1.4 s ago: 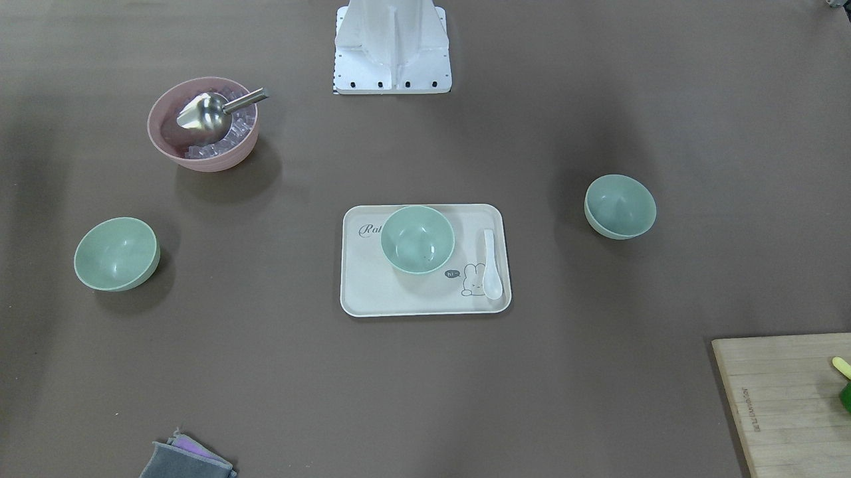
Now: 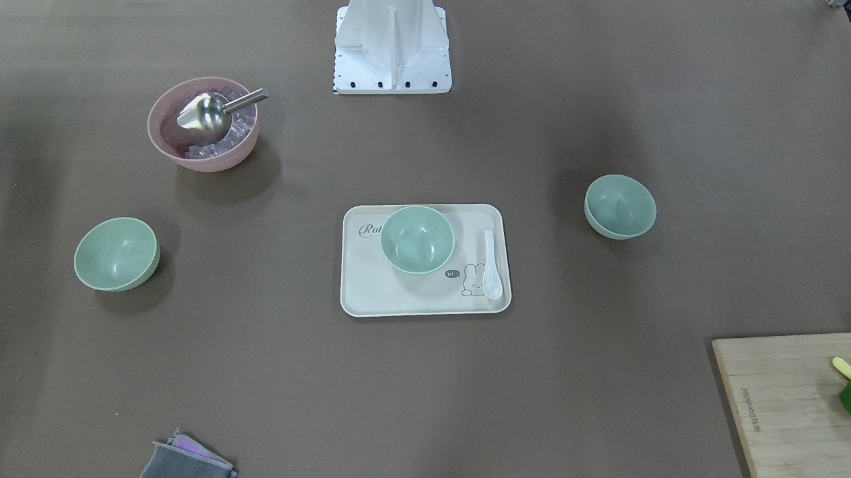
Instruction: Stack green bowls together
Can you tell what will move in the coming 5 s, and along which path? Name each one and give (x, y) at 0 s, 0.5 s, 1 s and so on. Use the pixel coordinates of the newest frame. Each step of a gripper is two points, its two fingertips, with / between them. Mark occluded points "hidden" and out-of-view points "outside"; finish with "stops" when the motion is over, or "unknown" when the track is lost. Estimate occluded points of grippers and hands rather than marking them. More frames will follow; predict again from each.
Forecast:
green bowl: (620, 207) (620, 207) (620, 207) (620, 207) (620, 207) (620, 207) (620, 207) (620, 207) (596, 205) (551, 211) (487, 223)
robot's left gripper: outside outside (831, 188)/(782, 191) (766, 199)/(719, 202) (702, 210)/(658, 212) (673, 210)/(636, 211) (669, 213)/(640, 214) (659, 212)/(637, 212) (635, 207)/(633, 207) (582, 214)/(580, 214) (516, 228)/(514, 228)
robot's right gripper: outside outside outside (13, 258)/outside (46, 259)/outside (62, 260)/(6, 272) (67, 261)/(11, 273) (68, 261)/(12, 273) (71, 262)/(16, 275) (77, 261)/(22, 274) (88, 263)/(36, 274)

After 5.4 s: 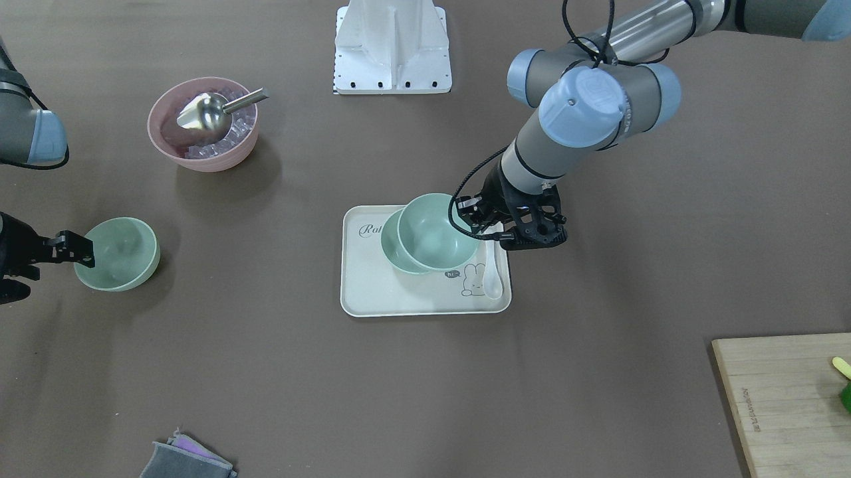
green bowl: (437, 232) (429, 229) (420, 225) (417, 227) (416, 231) stops
green bowl: (117, 255) (117, 255) (117, 255) (114, 257) (111, 259) (123, 267) (190, 277) (279, 270) (380, 247) (398, 241) (416, 236)
robot's left gripper: (475, 229)/(473, 229) (458, 225)/(456, 225) (453, 221)/(451, 221) (453, 222)/(451, 222) (453, 224)/(447, 224) (462, 232)/(431, 231) (517, 233)/(471, 231) (612, 212)/(569, 207) (671, 201)/(630, 196) (696, 198)/(654, 193) (697, 198)/(655, 193)
robot's right gripper: (92, 263)/(41, 275) (95, 263)/(45, 275) (98, 264)/(48, 276) (95, 267)/(59, 275) (82, 271)/(78, 272) (90, 278)/(87, 278) (138, 294)/(135, 295) (258, 273)/(256, 273) (348, 249)/(345, 249) (387, 243)/(384, 243) (390, 238)/(387, 238)

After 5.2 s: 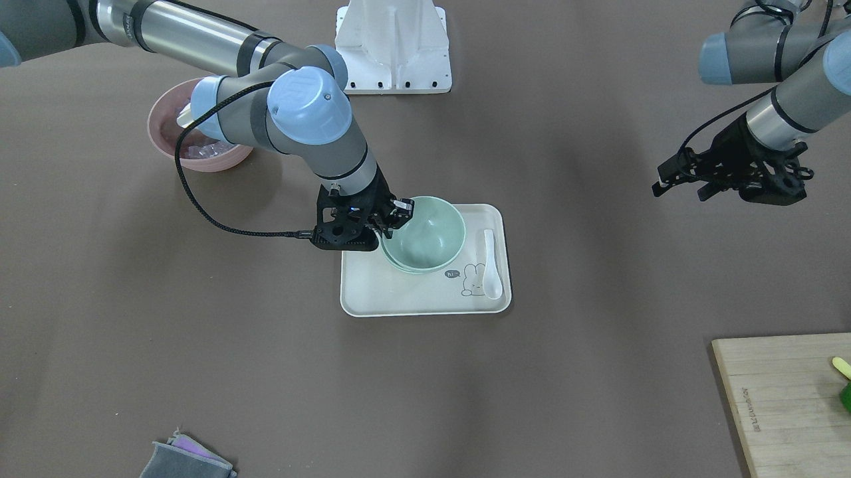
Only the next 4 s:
robot's left gripper: (697, 198)/(655, 193) (695, 197)/(653, 192) (694, 197)/(652, 192) (708, 200)/(666, 196) (766, 201)/(721, 194) outside/(801, 169) outside/(819, 164) outside/(848, 159) outside
robot's right gripper: (390, 235)/(387, 235) (391, 235)/(378, 235) (401, 235)/(354, 233) (313, 262)/(262, 261) (69, 301)/(8, 308) outside outside outside outside

